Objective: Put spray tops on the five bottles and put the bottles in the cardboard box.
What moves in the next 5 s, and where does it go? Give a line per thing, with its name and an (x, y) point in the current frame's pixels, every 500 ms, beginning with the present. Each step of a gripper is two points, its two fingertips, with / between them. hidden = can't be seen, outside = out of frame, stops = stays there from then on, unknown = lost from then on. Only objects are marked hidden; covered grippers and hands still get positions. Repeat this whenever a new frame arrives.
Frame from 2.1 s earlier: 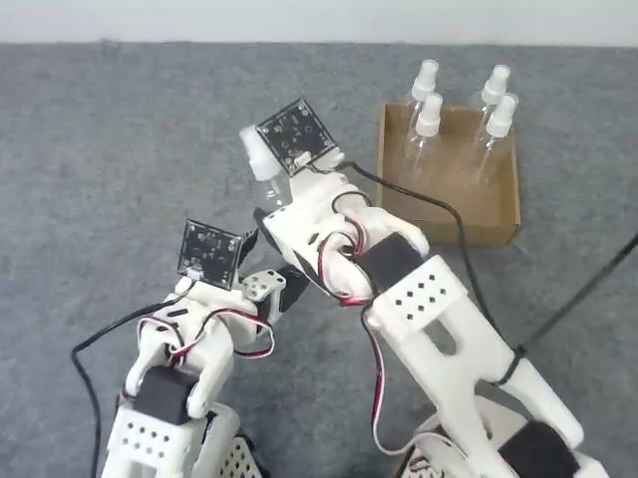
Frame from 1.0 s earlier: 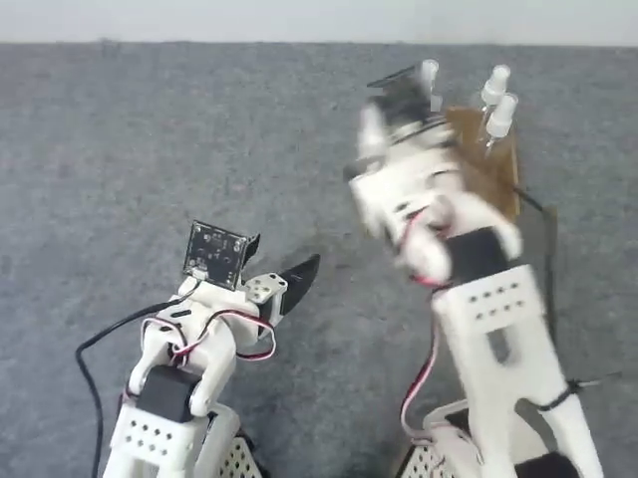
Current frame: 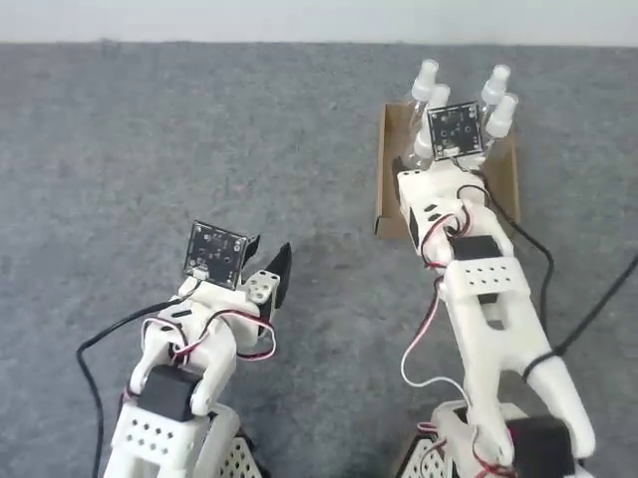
clear spray bottle: (420, 168) (417, 178) (417, 180) (425, 181) stops
left gripper: (260, 234)/(289, 241) (260, 234)/(289, 241) (260, 234)/(289, 241) (260, 234)/(289, 241) (261, 232)/(290, 239) (261, 229)/(291, 236) (262, 227)/(292, 234) (254, 225)/(283, 228) (234, 240)/(261, 241) (208, 267)/(231, 268) (182, 294)/(201, 295)
right gripper: (397, 158)/(440, 162) (393, 175)/(435, 178) (393, 178)/(435, 181) (398, 180)/(451, 182) (405, 199)/(468, 199) (412, 222)/(483, 220) (419, 245)/(497, 242) (451, 286)/(530, 283) (466, 307)/(533, 305) (465, 312)/(513, 310) (464, 318)/(493, 316)

